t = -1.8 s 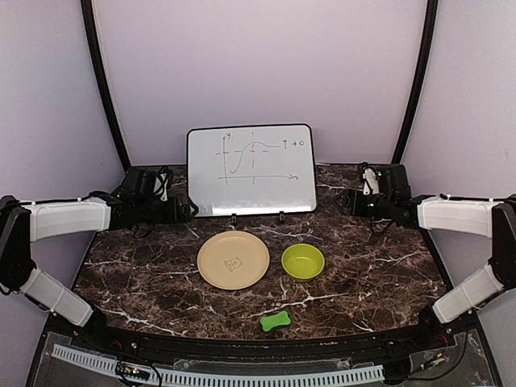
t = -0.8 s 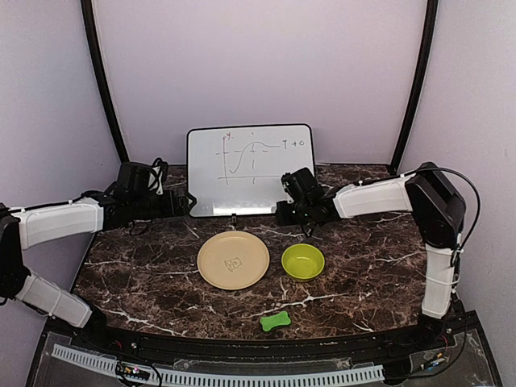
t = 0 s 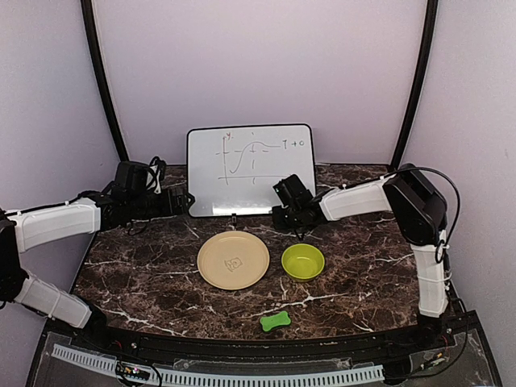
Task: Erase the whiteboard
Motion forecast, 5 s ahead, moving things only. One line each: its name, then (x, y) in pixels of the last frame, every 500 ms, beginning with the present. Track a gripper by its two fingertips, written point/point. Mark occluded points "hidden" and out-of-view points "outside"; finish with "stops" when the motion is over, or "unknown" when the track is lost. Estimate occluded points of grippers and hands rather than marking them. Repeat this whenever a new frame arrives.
whiteboard: (252, 171) (249, 171) (244, 173) (218, 188) (201, 207) (194, 217) (192, 222) stops
beige plate: (233, 260) (233, 260) (233, 260) (235, 270) (240, 284) (247, 290) (256, 295) stops
green bone-shaped eraser: (275, 321) (275, 321) (275, 321) (275, 321) (275, 321) (277, 323) (286, 326) (286, 327) (286, 327) (286, 327) hidden
robot's left gripper: (167, 203)/(194, 199) (164, 206)/(190, 202) (154, 200)/(180, 194) (150, 196)/(176, 190) (158, 194)/(183, 193) (162, 171)/(185, 174) (163, 157)/(184, 157) (167, 162)/(187, 161) (173, 162)/(191, 161) stops
robot's right gripper: (277, 218)/(286, 217) (280, 216)/(284, 216) (276, 219)/(279, 218) (261, 231)/(264, 230) (248, 247)/(251, 245) (249, 251)/(252, 249) (253, 249)/(256, 246) (245, 224)/(255, 213) (282, 315)/(286, 298) (292, 335)/(299, 317) (268, 346)/(294, 320)

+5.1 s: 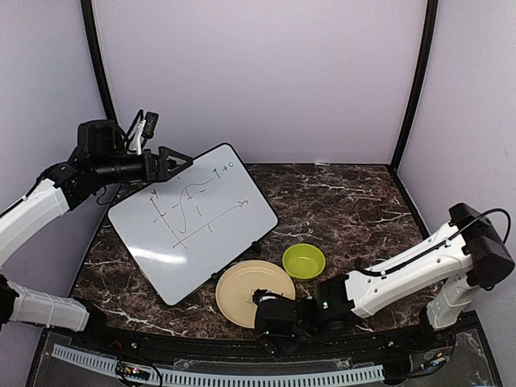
robot's right gripper: (265, 343)/(293, 318) (265, 335)/(297, 313) (274, 334)/(305, 314) (300, 314)/(332, 299) (312, 292)/(344, 280) (319, 308)/(347, 285) (323, 311)/(348, 286) (316, 295)/(341, 275) (316, 292)/(335, 279) (323, 299)/(339, 289) (329, 297)/(335, 292)

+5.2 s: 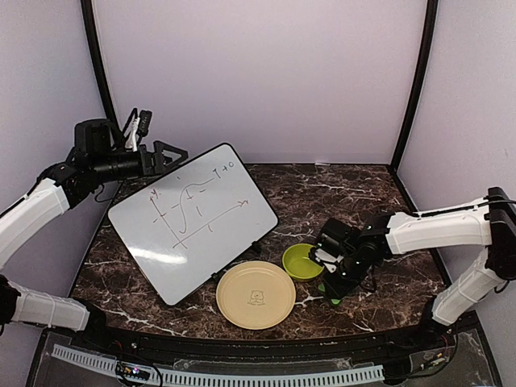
whiteboard: (192, 223) (192, 223) (192, 223) (192, 223) (192, 223) (194, 224) (201, 225) (203, 226) (206, 226) (214, 228) (216, 229)
beige plate: (256, 295) (256, 295) (256, 295) (256, 295) (256, 296) (259, 298) (266, 304) (268, 306) (270, 308) (278, 313) (281, 314)
green bone-shaped eraser: (330, 294) (296, 242) (225, 198) (214, 191) (210, 189) (209, 188) (201, 187) (187, 196) (182, 208) stops
robot's left gripper: (170, 160)/(185, 154) (126, 166)/(141, 154) (129, 188)/(137, 182) (135, 186)/(139, 183) (137, 189)/(140, 186) (140, 188)/(142, 187) (150, 191)/(151, 190) (154, 196)/(156, 195) (159, 197)/(160, 197) (165, 201)/(167, 200) (169, 201)/(170, 200)
robot's right gripper: (328, 295)/(335, 290) (295, 245)/(301, 241) (225, 200)/(230, 197) (213, 191)/(218, 188) (212, 192)/(217, 189) (212, 190)/(217, 187) (201, 187)/(206, 184) (185, 202)/(190, 198) (182, 207)/(187, 203) (185, 214)/(190, 210) (188, 209)/(193, 205)

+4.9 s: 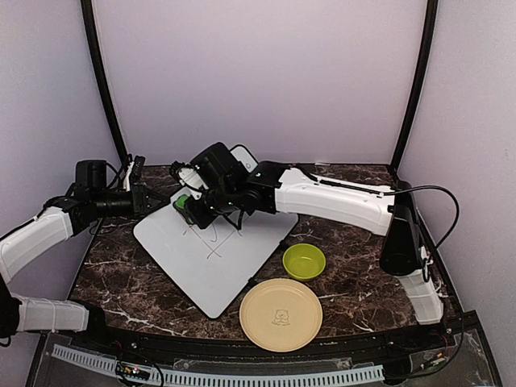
green bone-shaped eraser: (185, 210) (182, 208) (179, 207) (187, 209) (196, 210) (204, 210) (203, 210) (202, 210) (200, 209) (195, 205) (190, 202)
robot's right gripper: (186, 212)/(191, 208) (197, 198)/(202, 195) (180, 212)/(185, 208) (195, 208)/(200, 204) (198, 207)/(203, 203) (201, 219)/(213, 209) (202, 217)/(216, 205) (197, 210)/(206, 203) (199, 211)/(203, 206) (180, 200)/(185, 195) (188, 205)/(193, 200)

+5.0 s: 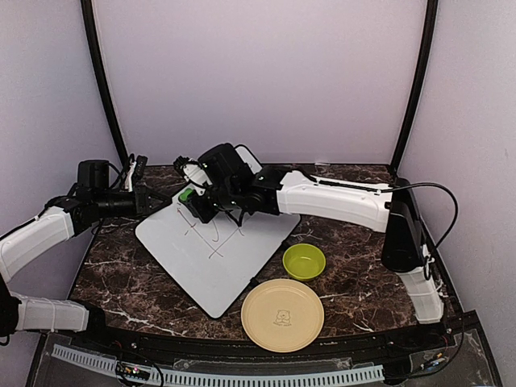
green bone-shaped eraser: (189, 202) (184, 216) (197, 201) (191, 226) (196, 225) (197, 228) (196, 239) (205, 233) (211, 245) (213, 241) (217, 246)
robot's right gripper: (187, 205)/(193, 201) (185, 219)/(190, 214) (201, 198)/(206, 194) (187, 234)/(191, 229) (201, 218)/(206, 213) (189, 234)/(194, 229) (202, 236)/(206, 232) (198, 235)/(203, 230) (214, 244)/(219, 239) (205, 246)/(209, 242) (210, 254)/(215, 250)

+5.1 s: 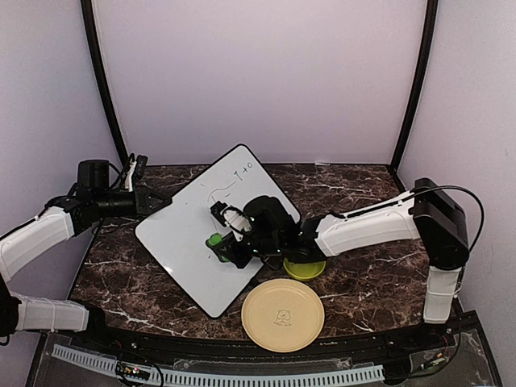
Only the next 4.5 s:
green bone-shaped eraser: (218, 248) (236, 225) (228, 237) (222, 254) (237, 242) (236, 240) (263, 217) (268, 208) (265, 205) (270, 203)
robot's right gripper: (217, 247)/(222, 243) (241, 219)/(245, 216) (218, 240)/(223, 236) (223, 258)/(227, 254) (241, 238)/(246, 235) (227, 246)/(232, 242) (264, 214)/(269, 212) (268, 208)/(273, 207) (251, 210)/(256, 207) (278, 200)/(283, 199)

